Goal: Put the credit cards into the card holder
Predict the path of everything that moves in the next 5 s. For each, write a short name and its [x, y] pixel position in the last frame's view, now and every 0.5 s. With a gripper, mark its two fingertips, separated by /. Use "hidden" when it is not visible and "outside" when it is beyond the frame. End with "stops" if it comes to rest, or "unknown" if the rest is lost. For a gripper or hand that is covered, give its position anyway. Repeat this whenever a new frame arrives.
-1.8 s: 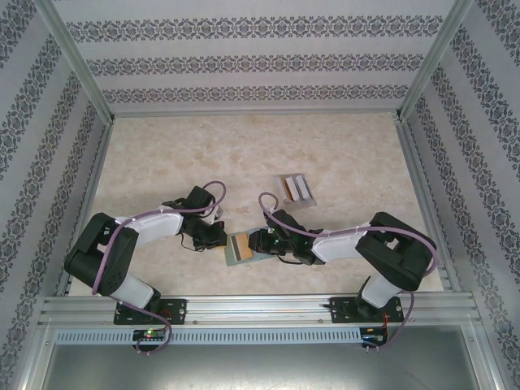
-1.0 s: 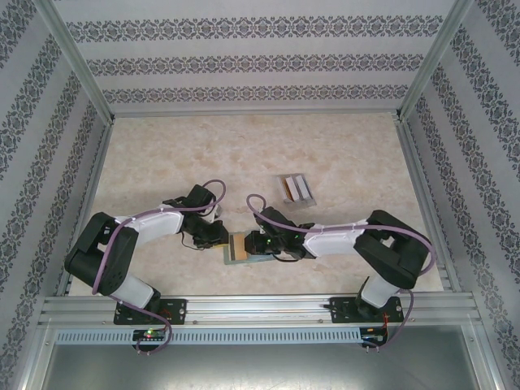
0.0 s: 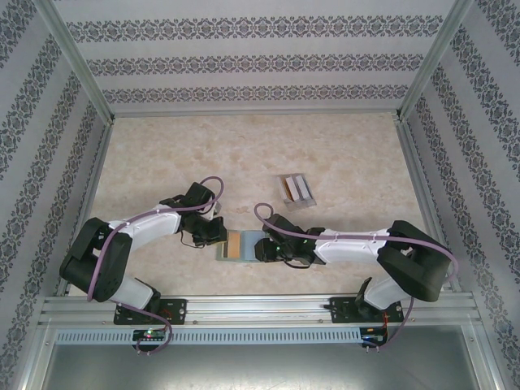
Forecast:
robot's left gripper: [225, 241]/[226, 240] [225, 242]/[225, 242] [224, 245]/[224, 245] [224, 245]/[225, 245] [222, 239]/[224, 238] [221, 232]/[225, 230] stops
robot's right gripper: [258, 252]/[265, 252] [256, 253]/[266, 252] [250, 252]/[259, 250] [239, 250]/[247, 248] [222, 250]/[230, 247] [233, 242]/[243, 237] [263, 248]/[275, 248] [255, 248]/[265, 249] [252, 248]/[261, 249] [249, 244]/[260, 245] [253, 251]/[265, 251]

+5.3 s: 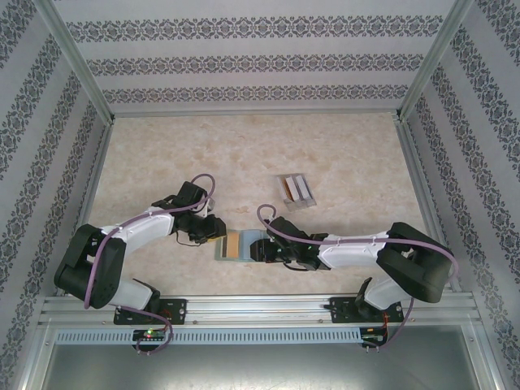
robot's left gripper: [219, 237]/[225, 235] [219, 239]/[225, 237] [204, 230]/[215, 227] [187, 223]/[200, 214] [202, 206]/[218, 203] [203, 205]/[221, 205] [202, 205]/[221, 205] [203, 204]/[221, 204] [203, 205]/[221, 204] [193, 202]/[212, 202] [191, 202]/[211, 201]
robot's right gripper: [252, 251]/[262, 251] [249, 252]/[258, 251] [224, 240]/[233, 238] [222, 233]/[232, 231] [283, 185]/[300, 182] [291, 191]/[306, 188] [289, 190]/[303, 187] [294, 184]/[307, 178] [290, 184]/[305, 178] [289, 190]/[305, 184] [293, 189]/[309, 183]

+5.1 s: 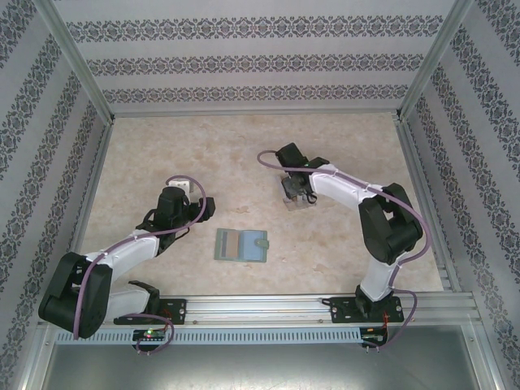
clear tray of cards: [296, 191] [305, 189] [305, 189] [312, 188] stops
orange credit card: hidden hidden hidden hidden hidden [257, 241] [251, 247] [250, 246] [248, 245] [246, 244] [243, 244]
robot's right gripper: [295, 188]/[310, 181] [303, 183]/[316, 178] [304, 183]/[315, 179] [307, 181]/[308, 181] [307, 181]/[307, 181] [259, 238]/[260, 238] [255, 245]/[255, 245] [252, 241]/[253, 242] [251, 242]/[252, 243] [249, 238]/[250, 239] [245, 238]/[248, 240]

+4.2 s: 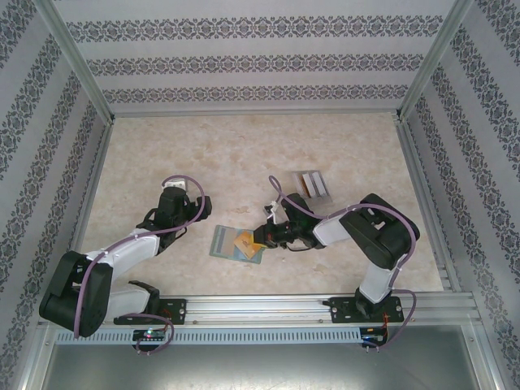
green card holder with clear sleeves: [236, 245] [235, 245] [233, 245] [232, 245] [232, 245] [239, 244] [244, 243] [245, 242] [243, 240] stops
orange credit card: [248, 245] [245, 244] [242, 243] [239, 243] [236, 242] [238, 242] [237, 242] [233, 242] [232, 240] stops
robot's left gripper: [182, 203]/[206, 201] [182, 204]/[206, 201] [182, 204]/[206, 201] [187, 211]/[208, 204] [204, 244]/[219, 238] [217, 250]/[219, 250] [220, 252]/[221, 252] [222, 251]/[222, 251] [217, 242]/[219, 241] [215, 240]/[222, 238] [221, 242]/[226, 241]
robot's right gripper: [250, 241]/[251, 242] [247, 237]/[249, 239] [246, 236]/[249, 239] [246, 238]/[247, 239] [244, 239]/[244, 239] [247, 239]/[248, 240] [246, 241]/[247, 241] [238, 239]/[241, 241] [246, 232]/[256, 236] [257, 243]/[268, 248] [254, 245]/[263, 248]

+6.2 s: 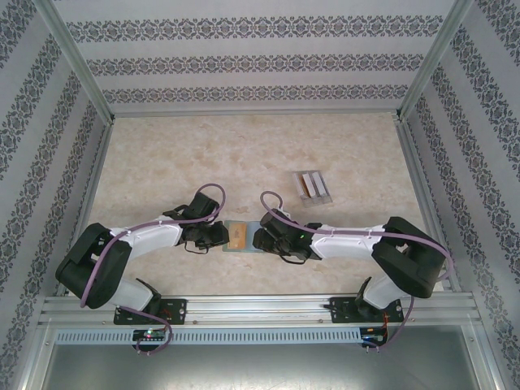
robot's left gripper: [223, 242]/[227, 241] [224, 242]/[227, 241] [224, 242]/[227, 241] [227, 244]/[230, 243] [218, 237]/[227, 234] [214, 204]/[230, 204] [211, 205]/[226, 207] stops
robot's right gripper: [257, 241]/[268, 244] [253, 240]/[262, 243] [244, 238]/[250, 240] [239, 233]/[245, 235] [240, 228]/[248, 230] [296, 193]/[310, 192] [308, 186]/[323, 185] [304, 186]/[320, 184] [316, 186]/[330, 183] [320, 180]/[332, 178] [321, 181]/[322, 181]

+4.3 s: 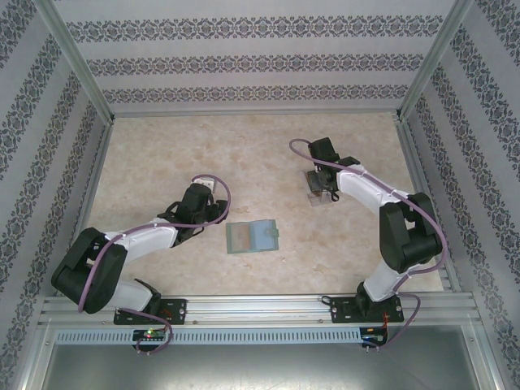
green card holder with clear sleeves: [252, 236] [252, 236] [252, 236] [252, 236] [252, 236] [252, 236] [249, 236] [248, 236] [247, 236] [242, 239] [238, 240]
orange credit card: [240, 237] [240, 237] [240, 237] [240, 237] [240, 237] [240, 237] [238, 237] [236, 237] [236, 237] [230, 240] [226, 242]
orange credit card: hidden hidden hidden [265, 233] [262, 235] [258, 236] [254, 234] [251, 233] [249, 234] [241, 238] [237, 240]
robot's right gripper: [318, 183]/[330, 180] [321, 180]/[326, 179] [322, 174]/[323, 174] [274, 226]/[274, 226] [262, 238]/[262, 238] [263, 235]/[264, 235] [259, 234]/[259, 234] [254, 235]/[257, 236] [251, 235]/[255, 237] [245, 239]/[247, 240] [238, 240]/[243, 242]

